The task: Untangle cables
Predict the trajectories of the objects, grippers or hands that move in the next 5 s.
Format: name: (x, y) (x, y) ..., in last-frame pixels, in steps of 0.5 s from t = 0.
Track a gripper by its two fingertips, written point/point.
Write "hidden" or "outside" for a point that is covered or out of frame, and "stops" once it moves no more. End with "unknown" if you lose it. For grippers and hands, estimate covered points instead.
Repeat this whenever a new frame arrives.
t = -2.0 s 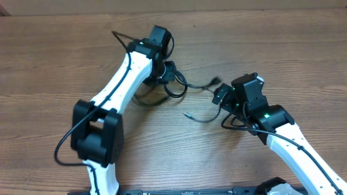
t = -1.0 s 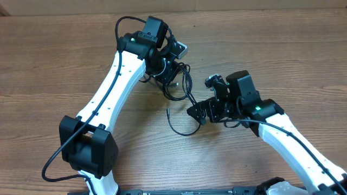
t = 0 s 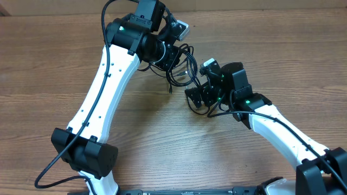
black cable with silver plugs: (176, 69) (173, 68) (166, 69) (176, 72) (179, 72) (192, 71) (188, 69) (172, 67) (168, 60) stops
long black USB cable: (185, 77) (184, 77) (182, 81) (188, 82) (191, 78) (202, 74) (200, 71) (190, 69) (182, 63) (182, 60) (183, 63)
short thin black cable: (182, 72) (179, 71) (175, 74) (183, 76) (187, 75) (198, 72) (196, 70) (186, 68) (179, 62) stops
robot's left gripper: (177, 62)/(178, 62) (176, 60)/(176, 60) (168, 55)/(168, 55) (179, 58)/(180, 58) (185, 61)/(185, 61) (202, 60)/(202, 60) (203, 59)/(204, 59) (186, 49)/(186, 49) (179, 44)/(179, 44) (176, 40)/(176, 40) (177, 40)/(177, 40)
robot's right gripper: (188, 91)/(207, 78) (196, 95)/(197, 94) (193, 110)/(193, 110) (193, 105)/(194, 105) (196, 83)/(196, 83) (200, 67)/(200, 67) (196, 67)/(202, 69) (213, 73)/(228, 79) (205, 98)/(222, 81) (195, 89)/(208, 71) (191, 92)/(192, 89)

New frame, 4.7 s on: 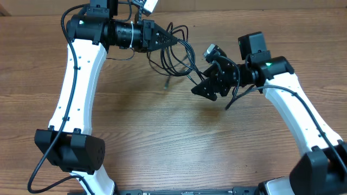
black cable with silver plugs: (172, 57) (168, 58) (174, 60) (183, 63) (184, 63) (181, 63) (177, 59) (179, 61) (182, 66) (184, 69) (177, 62)
long black USB cable: (183, 60) (184, 65) (187, 67) (192, 67) (194, 66) (191, 64) (189, 60) (192, 63) (196, 68) (198, 70) (193, 63)
short thin black cable: (179, 57) (179, 61) (185, 63) (192, 63) (196, 62) (194, 61) (192, 57) (194, 60) (196, 63) (196, 65) (191, 60)
robot's left gripper: (176, 40)/(176, 40) (176, 41)/(176, 41) (171, 45)/(171, 45) (182, 53)/(182, 53) (169, 51)/(170, 51) (165, 50)/(165, 50) (156, 45)/(157, 45) (162, 48)/(162, 48) (171, 56)/(172, 56) (197, 55)/(198, 55) (187, 39)/(188, 39)
robot's right gripper: (194, 90)/(203, 75) (192, 92)/(193, 92) (201, 87)/(201, 87) (203, 67)/(203, 67) (216, 63)/(217, 63) (212, 62)/(212, 62) (211, 58)/(211, 58) (204, 45)/(204, 45) (211, 35)/(211, 36) (208, 46)/(208, 46) (195, 53)/(196, 53)

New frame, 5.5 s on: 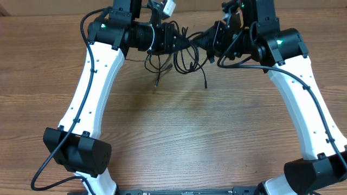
black cable with silver plugs: (170, 56) (170, 50) (164, 44) (164, 41) (168, 45) (157, 49) (168, 52) (167, 56) (172, 61) (177, 62) (185, 59)
long black USB cable: (188, 56) (188, 50) (182, 45) (182, 43) (182, 44) (169, 45) (176, 50) (176, 56) (182, 61) (187, 64) (199, 61)
short thin black cable: (185, 54) (185, 48) (180, 43) (180, 41) (180, 42) (167, 43) (173, 48) (173, 54) (180, 58) (185, 61) (196, 59)
robot's left gripper: (190, 45)/(190, 45) (192, 42)/(193, 42) (193, 36)/(194, 36) (195, 33)/(195, 33) (189, 30)/(189, 30) (168, 22)/(168, 22) (174, 28)/(175, 28) (175, 35)/(175, 35) (190, 42)/(190, 42) (191, 42)/(191, 42) (177, 40)/(177, 40)
robot's right gripper: (197, 40)/(198, 40) (199, 47)/(200, 48) (179, 51)/(180, 51) (172, 46)/(173, 47) (170, 43)/(185, 57) (206, 50)/(225, 65) (201, 60)/(217, 55) (206, 50)/(213, 36) (189, 53)/(196, 38) (194, 49)/(194, 49) (210, 50)/(210, 50)

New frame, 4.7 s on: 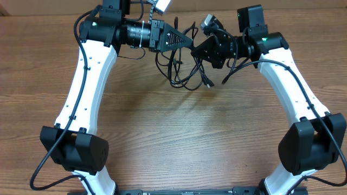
black cable with silver plugs: (177, 61) (191, 58) (141, 81) (172, 81) (176, 74) (175, 63) (178, 59) (172, 66) (158, 80) stops
long black USB cable: (187, 64) (207, 58) (143, 83) (178, 83) (181, 77) (177, 67) (179, 62) (176, 70) (170, 88) (169, 94) (169, 93)
short thin black cable: (184, 61) (203, 57) (142, 82) (176, 81) (179, 74) (175, 63) (176, 58) (172, 67) (166, 84) (165, 90) (166, 90)
robot's left gripper: (189, 41)/(189, 41) (164, 49)/(164, 48) (139, 63)/(139, 63) (170, 59)/(170, 59) (173, 54)/(173, 54) (175, 39)/(175, 39) (181, 23)/(181, 23) (165, 16)/(165, 16) (135, 42)/(138, 41) (141, 78)/(154, 72) (145, 77)/(158, 69)
robot's right gripper: (194, 53)/(194, 52) (231, 41)/(231, 41) (286, 33)/(286, 33) (244, 45)/(257, 41) (222, 61)/(241, 51) (200, 68)/(220, 71) (192, 56)/(215, 66) (200, 64)/(223, 75) (204, 70)/(228, 79) stops

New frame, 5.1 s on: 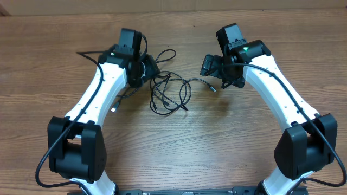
black cable with silver plugs: (157, 82) (156, 82) (157, 83) (157, 83) (150, 78) (137, 70) (103, 52) (43, 52) (46, 53) (43, 58) (41, 60)
long black USB cable: (169, 93) (170, 93) (170, 93) (170, 95) (209, 85) (256, 72) stops
short thin black cable: (166, 90) (167, 90) (167, 90) (167, 91) (201, 79) (245, 63) (243, 64) stops
robot's left gripper: (147, 79)/(157, 72) (153, 84)/(153, 84) (152, 85)/(152, 85) (147, 88)/(147, 88) (136, 66)/(136, 66) (125, 35)/(125, 35) (60, 31)/(60, 31) outside (32, 24)/(32, 24) (11, 76)/(20, 63) outside/(4, 4)
robot's right gripper: (205, 72)/(230, 80) (198, 74)/(222, 82) (172, 68)/(192, 80) (169, 90)/(169, 90) (241, 84)/(241, 84) (279, 89)/(279, 89) (252, 84)/(267, 95) (243, 60)/(267, 75) (219, 64)/(245, 75) (215, 68)/(241, 78) (213, 69)/(240, 79)

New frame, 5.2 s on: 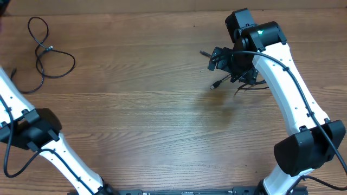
long black USB cable: (254, 73) (254, 73) (254, 73) (254, 74) (255, 76) (254, 75) (252, 76) (253, 79) stops
short thin black cable: (241, 66) (241, 66) (241, 66) (241, 67) (242, 67) (240, 64) (239, 58) (240, 53) (240, 53) (235, 49) (230, 45)
robot's left gripper: (7, 3)/outside (118, 22)/(140, 8) (164, 32)/(193, 30) (161, 39)/(189, 37) (158, 41)/(187, 40) (158, 41)/(187, 39) (158, 46)/(186, 48) (187, 45)/(205, 49) (228, 52)/(241, 71) (236, 57)/(236, 57) (200, 39)/(200, 39)
robot's right gripper: (214, 69)/(240, 79) (241, 65)/(265, 82) (265, 66)/(281, 85) (259, 72)/(267, 85) (260, 71)/(271, 92) (265, 72)/(270, 82) (248, 56)/(248, 56) (254, 25)/(254, 25) (242, 21)/(242, 21) (247, 17)/(247, 17) (261, 11)/(267, 33)

